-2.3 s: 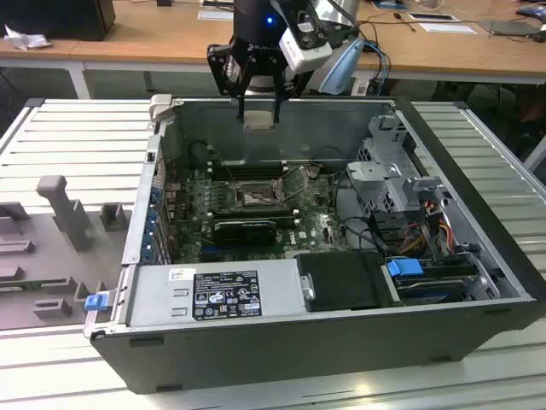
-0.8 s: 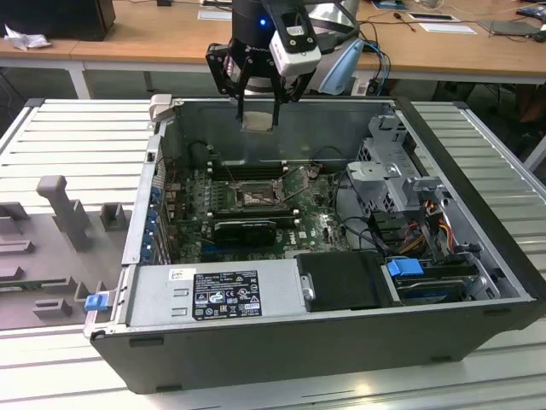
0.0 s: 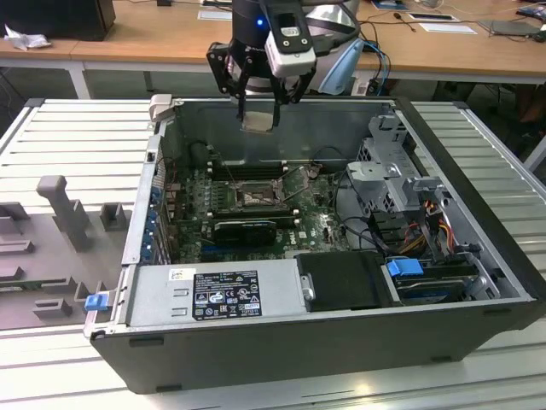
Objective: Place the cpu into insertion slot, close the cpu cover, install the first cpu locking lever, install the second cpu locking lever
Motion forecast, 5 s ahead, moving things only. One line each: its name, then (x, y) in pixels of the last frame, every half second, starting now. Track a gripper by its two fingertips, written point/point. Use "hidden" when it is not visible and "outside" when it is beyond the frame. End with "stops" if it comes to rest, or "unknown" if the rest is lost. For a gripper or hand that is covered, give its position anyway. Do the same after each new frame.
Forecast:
gripper: (274, 124)/(245, 120) (274, 125)/(246, 119) (275, 125)/(246, 119) (275, 126)/(247, 119) (275, 127)/(249, 119) (275, 129)/(249, 120) (275, 130)/(249, 121) (276, 131)/(251, 120) (276, 132)/(252, 120) stops

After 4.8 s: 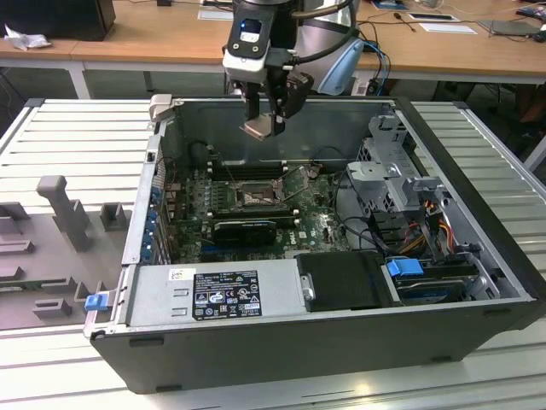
gripper: (276, 134)/(255, 121) (275, 136)/(255, 123) (275, 137)/(256, 123) (275, 138)/(258, 123) (275, 140)/(259, 124) (275, 141)/(259, 125) (274, 142)/(261, 126) (273, 143)/(263, 126) stops

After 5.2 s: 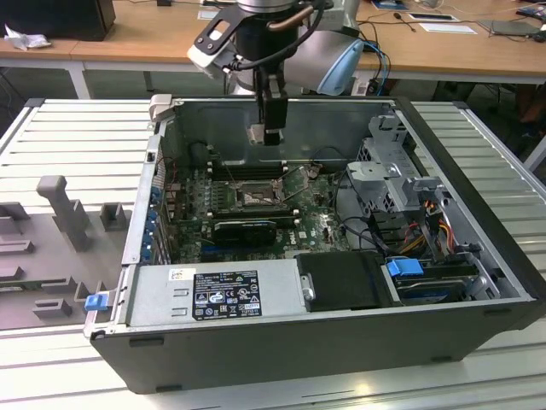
silver square CPU: (265, 133) (265, 135) (265, 139) (265, 142) (265, 146) (264, 150) (264, 153) (263, 157) (263, 162) (264, 167) (265, 172)
gripper: (271, 145)/(267, 128) (270, 146)/(268, 128) (270, 150)/(268, 132) (270, 154)/(267, 136) (269, 156)/(267, 138) (269, 159)/(267, 142) (268, 164)/(266, 146) (268, 169)/(266, 151) (268, 173)/(266, 155) (267, 179)/(265, 161) (267, 183)/(265, 165)

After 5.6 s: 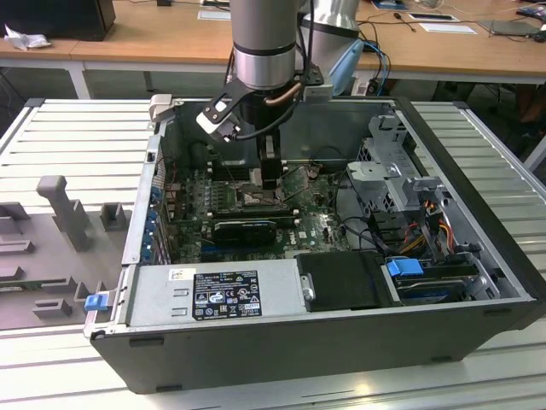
silver square CPU: (265, 178) (265, 181) (265, 184) (265, 186) (264, 187) (261, 189) (258, 191) stops
gripper: (269, 189)/(268, 171) (269, 193)/(267, 175) (269, 196)/(267, 178) (268, 197)/(266, 179) (267, 198)/(266, 181) (263, 201)/(262, 184) (261, 203)/(260, 185) (261, 204)/(260, 187) (261, 204)/(260, 187) (261, 205)/(260, 185) (261, 203)/(260, 183)

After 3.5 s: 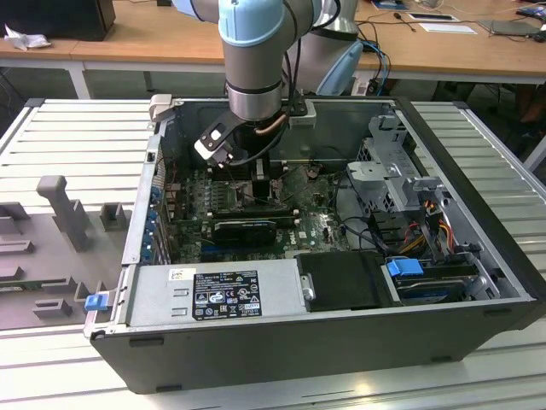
gripper: (261, 204)/(260, 187) (261, 204)/(260, 187) (261, 205)/(260, 185) (261, 203)/(260, 183) (261, 198)/(260, 183) (261, 192)/(261, 186) (261, 188)/(261, 187) (261, 187)/(261, 187) (261, 185)/(261, 185) (266, 185)/(266, 185) (268, 185)/(268, 185)

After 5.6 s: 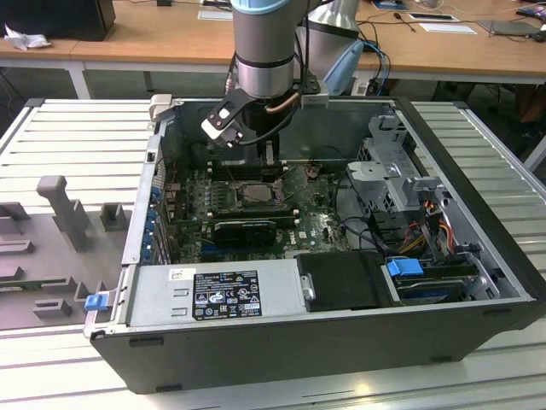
gripper: (269, 182)/(269, 182) (269, 180)/(269, 179) (271, 178)/(271, 177) (273, 175)/(273, 175) (278, 174)/(278, 173) (282, 173)/(282, 173) (287, 170)/(287, 170) (300, 170)/(300, 170) (310, 170)/(310, 170) (312, 172)/(311, 171) (314, 172)/(314, 172)

